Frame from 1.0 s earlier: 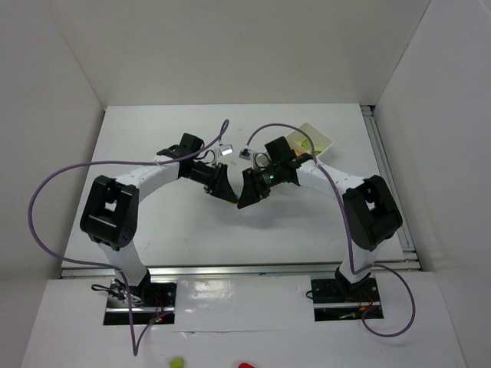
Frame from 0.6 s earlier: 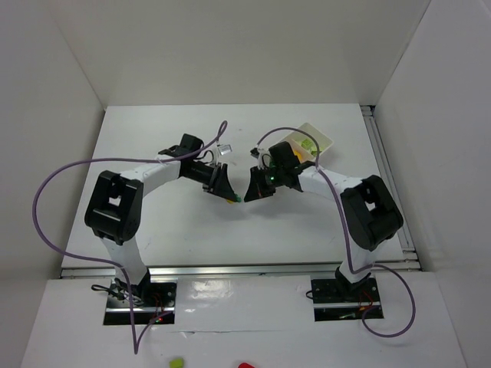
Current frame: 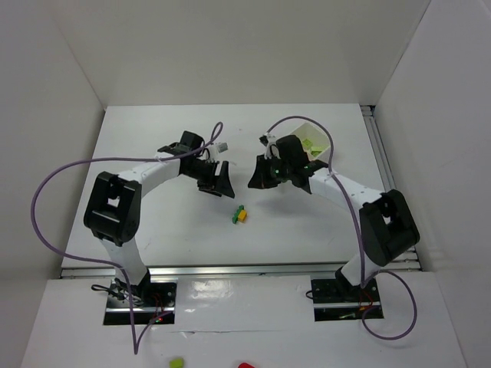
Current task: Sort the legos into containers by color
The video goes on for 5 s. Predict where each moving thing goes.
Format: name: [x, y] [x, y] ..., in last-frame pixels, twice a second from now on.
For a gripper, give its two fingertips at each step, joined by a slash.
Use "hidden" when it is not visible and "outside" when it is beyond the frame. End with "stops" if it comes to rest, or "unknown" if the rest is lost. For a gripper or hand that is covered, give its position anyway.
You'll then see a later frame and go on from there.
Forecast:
flat green lego brick: [238, 215] [238, 215] [238, 215] [237, 210] [236, 200] [236, 200] [237, 203] [240, 205] [242, 224] [244, 235] [244, 235]
robot's left gripper: [221, 195]/[233, 196] [193, 193]/[208, 191] [184, 191]/[199, 187] [187, 193]/[202, 189] [215, 197]/[226, 192] [229, 199]/[237, 196] [235, 204]/[240, 202] [236, 204]/[241, 201] [228, 201]/[235, 199] [210, 200]/[221, 198] [207, 201]/[219, 199]
robot's right gripper: [248, 185]/[249, 185] [237, 218]/[252, 208] [241, 225]/[251, 215] [239, 219]/[245, 213] [239, 205]/[246, 198] [240, 206]/[246, 199] [241, 209]/[248, 202] [243, 206]/[250, 200] [242, 201]/[249, 195] [272, 161]/[281, 160] [275, 156]/[283, 157]

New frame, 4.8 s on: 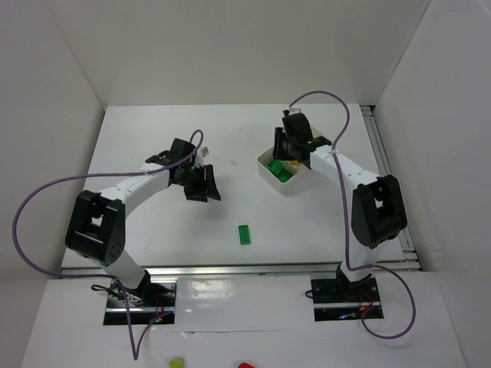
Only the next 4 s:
flat green lego brick: [244, 235] [244, 235] [244, 235] [244, 235] hidden hidden [272, 163] [277, 166] [278, 167]
robot's left gripper: [207, 200]/[219, 198] [207, 200]/[219, 198] [205, 198]/[219, 196] [189, 180]/[204, 177] [172, 179]/[187, 173] [171, 181]/[186, 175] [169, 181]/[184, 175] [173, 183]/[187, 179] [173, 182]/[188, 178]
robot's right gripper: [275, 154]/[283, 154] [286, 152]/[295, 153] [286, 150]/[302, 152] [246, 207]/[265, 202] [236, 239]/[254, 232] [234, 225]/[242, 222] [268, 154]/[276, 154] [275, 159]/[289, 160] [307, 138]/[331, 149]

